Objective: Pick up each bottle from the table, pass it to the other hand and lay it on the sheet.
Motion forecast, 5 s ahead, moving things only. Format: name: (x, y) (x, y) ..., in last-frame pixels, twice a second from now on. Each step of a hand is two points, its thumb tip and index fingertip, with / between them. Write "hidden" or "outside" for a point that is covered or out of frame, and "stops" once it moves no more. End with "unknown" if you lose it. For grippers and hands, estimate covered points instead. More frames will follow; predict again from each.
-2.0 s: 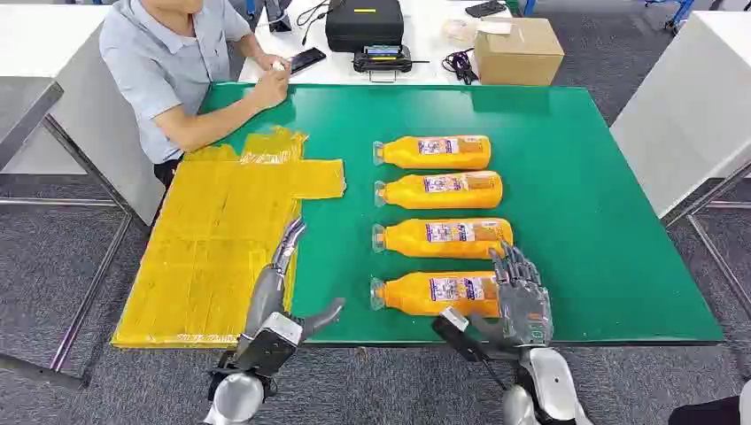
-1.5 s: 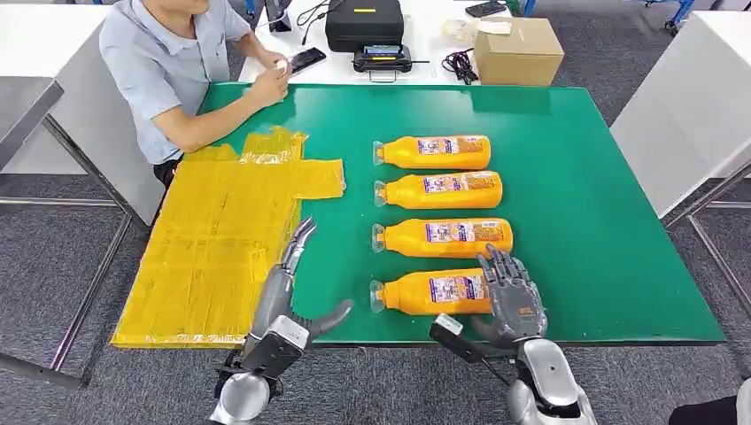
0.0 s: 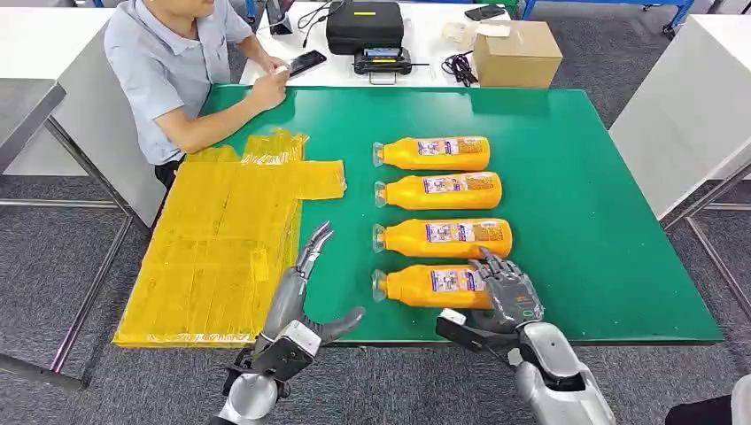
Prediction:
orange detergent bottle: (446, 286) (458, 285) (461, 288) (428, 285) (417, 241) (394, 232) (341, 244) (328, 251) (333, 247) (336, 247) (342, 247)
left robot hand: (363, 310)/(331, 225) (366, 311)/(334, 225) (367, 311)/(336, 225) (354, 290)/(315, 230) (357, 297)/(327, 237) (364, 303)/(341, 232) (363, 291)/(324, 230) (349, 283)/(306, 230) (345, 281)/(305, 228) (346, 279)/(307, 229) (351, 281)/(315, 231)
right robot hand: (466, 312)/(472, 262) (479, 312)/(486, 264) (483, 315)/(490, 265) (455, 320)/(458, 272) (420, 284)/(444, 234) (400, 278)/(421, 229) (365, 295)/(374, 237) (349, 300)/(357, 243) (347, 298)/(359, 242) (346, 297)/(363, 243) (350, 299)/(370, 244)
human hand on the left: (278, 70)/(289, 69) (275, 69)/(285, 68) (271, 68)/(280, 67) (270, 66)/(282, 63) (263, 63)/(272, 58) (266, 62)/(277, 58) (270, 65)/(282, 60) stops

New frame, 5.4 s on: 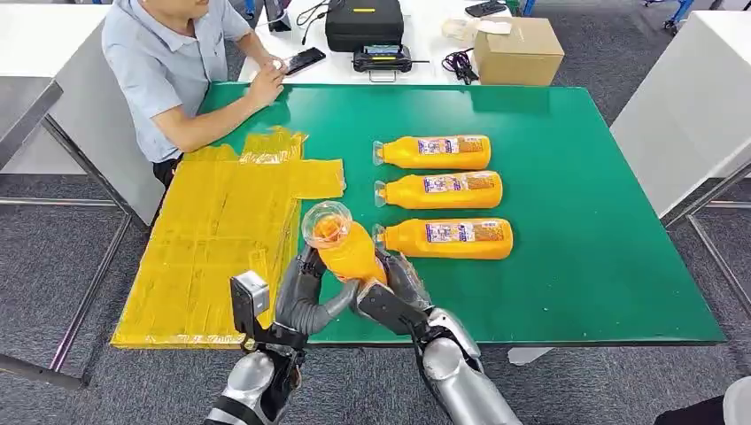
orange detergent bottle: (347, 248) (346, 244) (334, 236) (299, 227) (265, 233) (250, 261) (257, 267) (259, 249) stops
left robot hand: (356, 283)/(322, 232) (356, 278)/(315, 228) (346, 267)/(315, 214) (316, 253)/(297, 200) (289, 254)/(278, 206) (282, 276)/(279, 235) (286, 283)/(287, 237) (289, 276)/(291, 232) (307, 278)/(318, 219) (341, 287)/(331, 214) (351, 300)/(316, 218)
right robot hand: (353, 299)/(375, 244) (358, 295)/(377, 232) (364, 296)/(386, 226) (362, 300)/(385, 224) (360, 303)/(384, 225) (370, 306)/(398, 231) (372, 308)/(400, 232) (373, 308)/(401, 232) (396, 298)/(423, 227) (442, 288)/(471, 222) (475, 285)/(527, 228)
human hand on the left: (270, 67)/(282, 63) (271, 68)/(282, 65) (271, 68)/(283, 66) (271, 68)/(282, 66) (271, 68)/(281, 67) (270, 68)/(280, 66) (271, 68)/(282, 66) (272, 68)/(283, 67) (274, 70)/(285, 68) (309, 83)/(326, 88) (386, 220)/(392, 238)
human hand on the right: (271, 65)/(287, 67) (271, 65)/(287, 67) (271, 65)/(287, 67) (271, 65)/(286, 66) (271, 65)/(285, 66) (271, 65)/(286, 67) (271, 65)/(285, 67) (271, 65)/(284, 66) (270, 65)/(285, 66) (260, 71)/(276, 74) (256, 79)/(274, 80)

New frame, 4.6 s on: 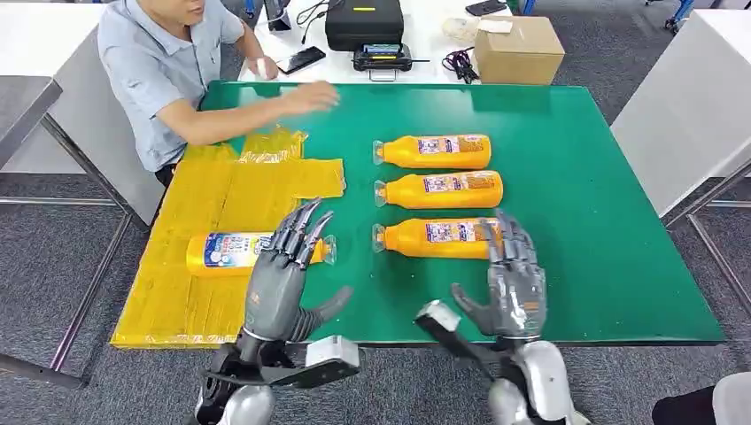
orange detergent bottle: (259, 252) (259, 252) (259, 252) (258, 231) (253, 143) stops
orange detergent bottle: (445, 238) (452, 252) (464, 274) (464, 275) (464, 275) (464, 275) (464, 275) (464, 274) (465, 268) (466, 262) (463, 260)
left robot hand: (350, 290)/(332, 214) (349, 300)/(311, 217) (344, 298)/(301, 215) (350, 298)/(308, 213) (355, 303)/(317, 216) (358, 304)/(323, 219) (360, 308)/(327, 222) (361, 308)/(328, 222) (363, 311)/(334, 223) (367, 314)/(340, 225) (369, 312)/(340, 226)
right robot hand: (454, 286)/(483, 222) (482, 282)/(533, 230) (498, 277)/(543, 232) (490, 289)/(518, 227) (474, 306)/(491, 244) (462, 312)/(486, 251) (465, 304)/(489, 242) (467, 299)/(490, 239) (473, 294)/(495, 240) (484, 289)/(498, 245) (485, 294)/(496, 247)
human hand on the left: (320, 87)/(339, 95) (390, 229)/(397, 248) (364, 250)/(376, 273) (289, 214)/(302, 239) (281, 116)/(289, 127) (288, 60)/(299, 63) (291, 81)/(303, 86) stops
human hand on the right: (257, 73)/(273, 76) (256, 80)/(274, 81) (257, 82)/(276, 83) (257, 82)/(276, 83) (257, 80)/(276, 82) (260, 73)/(276, 75) (265, 76)/(282, 74) (269, 72)/(288, 68) (270, 76)/(289, 75) stops

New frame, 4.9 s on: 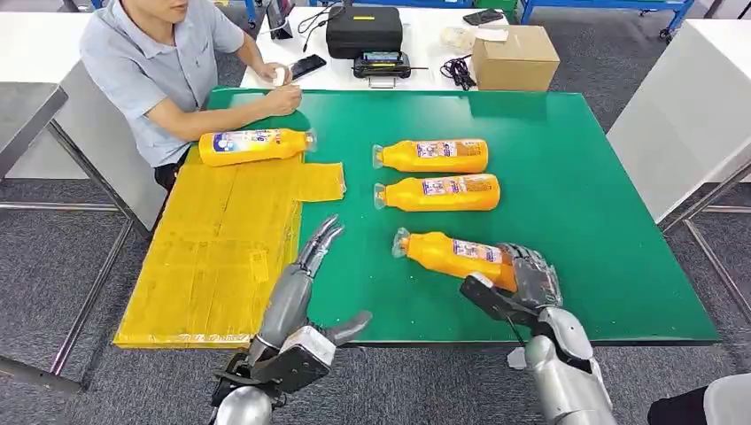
orange detergent bottle: (467, 261) (447, 259) (437, 255) (393, 257) (362, 257) (359, 253) (354, 251) (351, 248) (329, 242) (282, 230) (256, 240)
left robot hand: (371, 315)/(344, 227) (364, 303)/(323, 224) (370, 310)/(334, 235) (373, 293)/(337, 221) (373, 278)/(335, 209) (373, 272)/(336, 207) (368, 263)/(332, 214) (365, 255)/(328, 218) (346, 256)/(319, 215) (302, 269)/(299, 204) (286, 271)/(288, 222)
right robot hand: (490, 291)/(500, 245) (465, 303)/(480, 256) (451, 297)/(466, 248) (417, 298)/(426, 246) (390, 296)/(396, 243) (382, 292)/(388, 242) (375, 292)/(383, 242) (372, 294)/(391, 235) (386, 295)/(415, 232) (425, 297)/(459, 236) (421, 296)/(452, 234)

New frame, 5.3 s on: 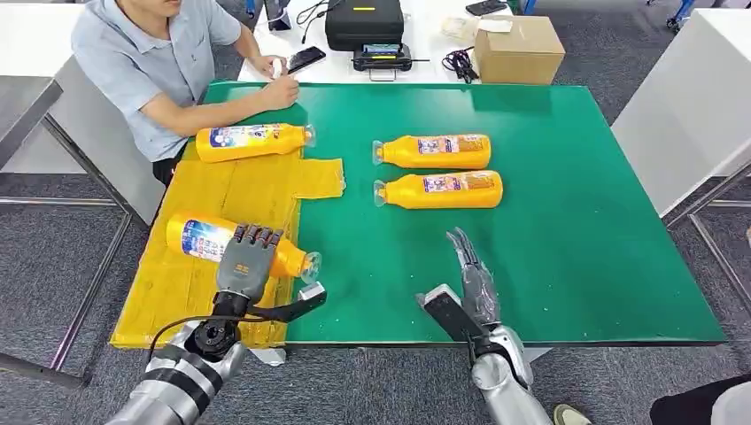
orange detergent bottle: (241, 245) (243, 243) (256, 227) (253, 231) (252, 234) (251, 236) (250, 235) (250, 235) (249, 234) (245, 232) (244, 221)
orange detergent bottle: (440, 190) (440, 190) (440, 190) (440, 190) (440, 190) (440, 190) (440, 190) (443, 204) (450, 232) (455, 248) (459, 261)
left robot hand: (277, 272)/(282, 232) (277, 272)/(281, 233) (282, 258)/(285, 220) (282, 259)/(285, 219) (282, 260)/(285, 218) (296, 273)/(300, 223) (325, 292)/(325, 227) (347, 297)/(327, 224) (365, 303)/(327, 225) (370, 308)/(334, 228) (374, 311)/(340, 231)
right robot hand: (419, 296)/(448, 232) (414, 297)/(443, 234) (412, 299)/(440, 236) (412, 299)/(440, 235) (412, 300)/(439, 235) (422, 299)/(457, 239) (446, 290)/(498, 236) (470, 279)/(521, 223) (482, 282)/(516, 222) (471, 288)/(496, 229) (461, 293)/(477, 234)
human hand on the left: (286, 76)/(298, 81) (287, 77)/(298, 82) (287, 79)/(299, 83) (287, 79)/(299, 83) (287, 79)/(299, 83) (287, 78)/(298, 82) (311, 106)/(324, 114) (366, 176)/(378, 193) (373, 216)/(381, 239) (327, 219)/(337, 241) (290, 192)/(301, 212)
human hand on the right: (270, 73)/(285, 67) (270, 73)/(285, 68) (271, 75)/(286, 69) (271, 75)/(286, 69) (271, 76)/(286, 70) (270, 75)/(285, 69) (266, 75)/(281, 72) (263, 79)/(280, 80) stops
bystander's hand: outside (734, 238)/(720, 230) (711, 236)/(701, 232) outside outside outside outside outside outside outside outside

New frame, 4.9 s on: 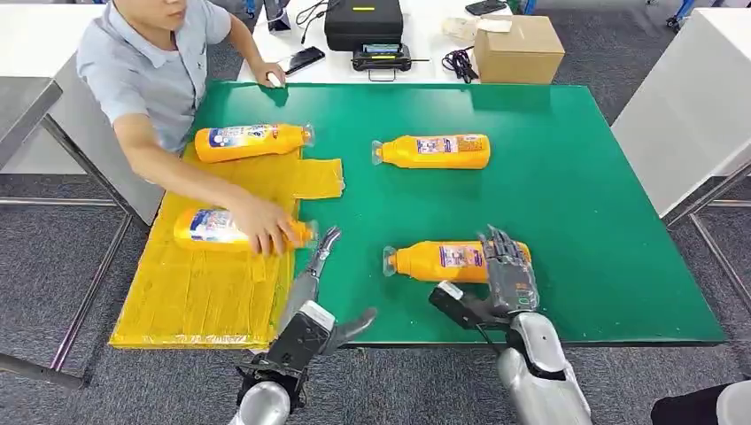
orange detergent bottle: (243, 230) (249, 184) (250, 175) stops
orange detergent bottle: (459, 261) (459, 261) (459, 261) (458, 257) (458, 253) (438, 247) (405, 239) (385, 243) (367, 251) (356, 249) (336, 256)
left robot hand: (374, 311)/(339, 231) (374, 311)/(341, 231) (378, 314)/(344, 233) (379, 315)/(346, 234) (380, 316)/(348, 234) (374, 309)/(342, 238) (365, 298)/(332, 244) (366, 288)/(329, 240) (371, 278)/(327, 234) (370, 276)/(331, 229) (361, 264)/(322, 217)
right robot hand: (462, 294)/(480, 235) (454, 292)/(465, 230) (459, 285)/(476, 225) (462, 280)/(477, 227) (469, 276)/(477, 231) (458, 272)/(461, 227) (434, 266)/(432, 219) (414, 275)/(413, 228) (394, 286)/(397, 242) (385, 284)/(388, 240) (370, 292)/(372, 244)
human hand on the left: (291, 221)/(302, 243) (285, 76)/(297, 87) (286, 72)/(298, 78) (283, 80)/(295, 84) stops
human hand on the right: (266, 83)/(283, 85) (263, 73)/(281, 74) (265, 70)/(281, 69) (263, 71)/(280, 67) (260, 73)/(278, 71) (258, 74)/(275, 75) stops

